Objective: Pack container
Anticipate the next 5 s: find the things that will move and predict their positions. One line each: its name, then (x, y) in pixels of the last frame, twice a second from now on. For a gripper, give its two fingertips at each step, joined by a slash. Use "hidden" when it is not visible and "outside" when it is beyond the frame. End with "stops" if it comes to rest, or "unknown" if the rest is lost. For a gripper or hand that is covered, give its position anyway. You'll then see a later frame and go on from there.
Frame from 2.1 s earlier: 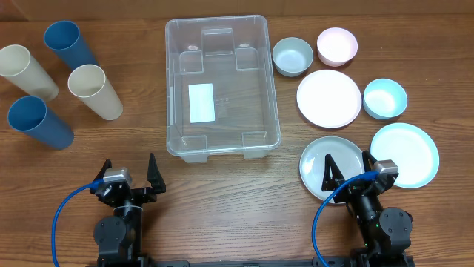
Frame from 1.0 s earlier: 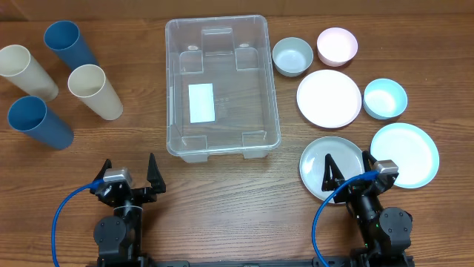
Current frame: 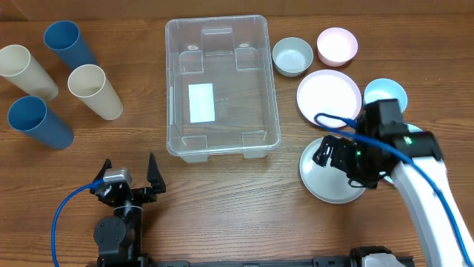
grey plate: (333, 169) (333, 169) (333, 156) (296, 89) (234, 83) (216, 111) (227, 121) (228, 123) (223, 124) stops
robot's right gripper: (315, 160)/(349, 175) (330, 192)/(348, 218) (344, 208)/(344, 208) (357, 91)/(357, 91) (252, 98)/(252, 98) (255, 129)/(255, 129) (240, 113)/(262, 113) (298, 122)/(322, 127) (279, 130)/(301, 134) (332, 102)/(354, 117) (333, 121)/(341, 127)

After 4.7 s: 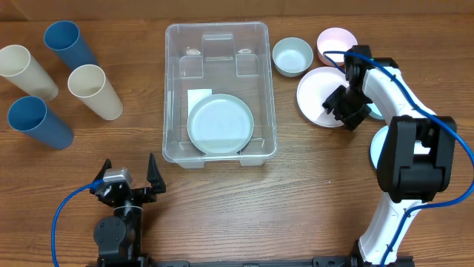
pale pink plate: (329, 97) (327, 96) (322, 99) (250, 67) (232, 103) (222, 124) stops
light blue plate: (404, 155) (404, 155) (404, 155) (404, 155) (404, 155) (404, 155) (404, 155) (404, 155) (400, 154) (367, 114) (286, 93)
robot's right gripper: (330, 117)/(346, 129) (333, 127)/(338, 132) (347, 120)/(347, 120) (285, 81)/(285, 81) (247, 112)/(247, 112) (247, 109)/(258, 109) (419, 105)/(434, 118) (432, 181)/(440, 196) (423, 189)/(423, 190) (359, 155)/(359, 155) (317, 85)/(317, 85)

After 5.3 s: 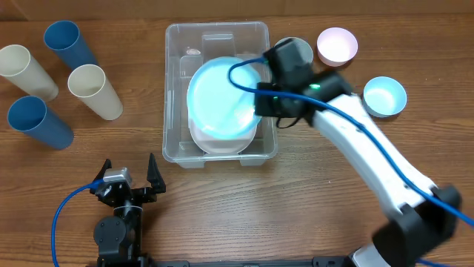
light blue plate: (226, 98) (223, 124) stops
light blue bowl: (384, 97) (384, 97) (384, 97) (384, 97) (384, 101) (321, 62) (243, 13) (232, 49) (238, 69) stops
robot's right gripper: (262, 105)/(262, 105) (243, 117)/(266, 117) (308, 60)/(337, 68) (391, 91)/(412, 108) (385, 117)/(397, 126) (398, 109)/(398, 109) (275, 11)/(275, 11) (255, 49)/(255, 49) (252, 64)/(259, 62) (253, 64)/(260, 62) outside/(316, 4)

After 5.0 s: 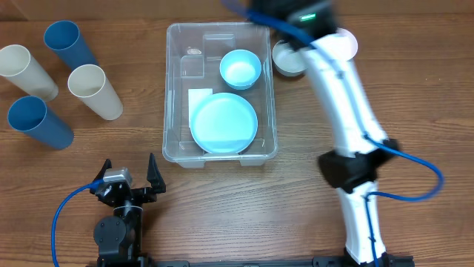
pink bowl: (337, 47) (337, 47) (337, 48) (333, 53) (341, 27) (246, 27) (239, 65) (243, 67) stops
grey bowl: (293, 56) (293, 56) (293, 56) (293, 56) (293, 56) (293, 56) (293, 56) (293, 56) (293, 56) (299, 45) (308, 31)
robot's right gripper: (271, 3)/(299, 7) (347, 45)/(366, 59) (344, 63)/(353, 70) (344, 70)/(348, 73) (357, 60)/(357, 60) (263, 32)/(263, 32) (250, 60)/(261, 59) (231, 35)/(256, 32) (328, 37)/(349, 47) (303, 73)/(313, 79) (327, 62)/(327, 62)

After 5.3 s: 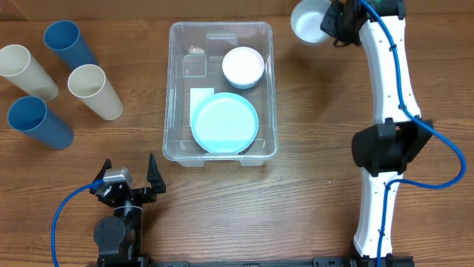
grey bowl: (313, 21) (258, 40) (239, 57) (243, 65) stops
robot's left gripper: (111, 160)/(150, 154) (111, 160)/(150, 154) (111, 160)/(150, 154) (111, 160)/(150, 154) (111, 160)/(150, 154) (119, 154)/(157, 152) (89, 85)/(137, 79) (82, 80)/(123, 73) (98, 88)/(119, 86) (106, 86)/(106, 86) (102, 76)/(102, 76)
robot's right gripper: (333, 33)/(333, 33) (258, 44)/(258, 44) (252, 47)/(265, 48) (262, 20)/(291, 23) (419, 10)/(460, 32) stops

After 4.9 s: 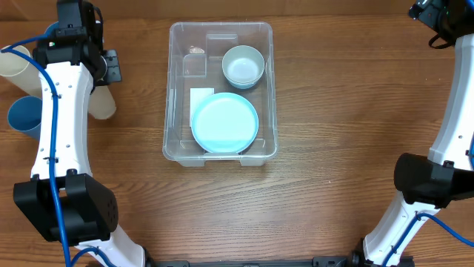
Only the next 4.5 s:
light blue bowl: (243, 69) (243, 69) (243, 69) (243, 69) (243, 69) (243, 69) (241, 68) (238, 67) (234, 66) (233, 66)
pink bowl: (243, 67) (243, 67) (243, 67) (243, 67) (243, 67) (243, 67) (241, 66) (238, 65) (234, 64) (233, 64)
grey bowl: (243, 65) (243, 65) (243, 65) (243, 65) (243, 65) (243, 65) (241, 64) (238, 63) (234, 63) (233, 62)
cream cup: (90, 90) (93, 74) (95, 58) (97, 42) hidden hidden (190, 51) (186, 53) (183, 54) (181, 55)
robot's left gripper: (101, 75)/(101, 75) (117, 85)/(117, 85) (120, 85)/(120, 85) (112, 40)/(112, 40) outside (211, 39)/(211, 39) (198, 46)/(200, 46) (189, 28)/(194, 28) (191, 34)/(191, 34) (174, 29)/(201, 35)

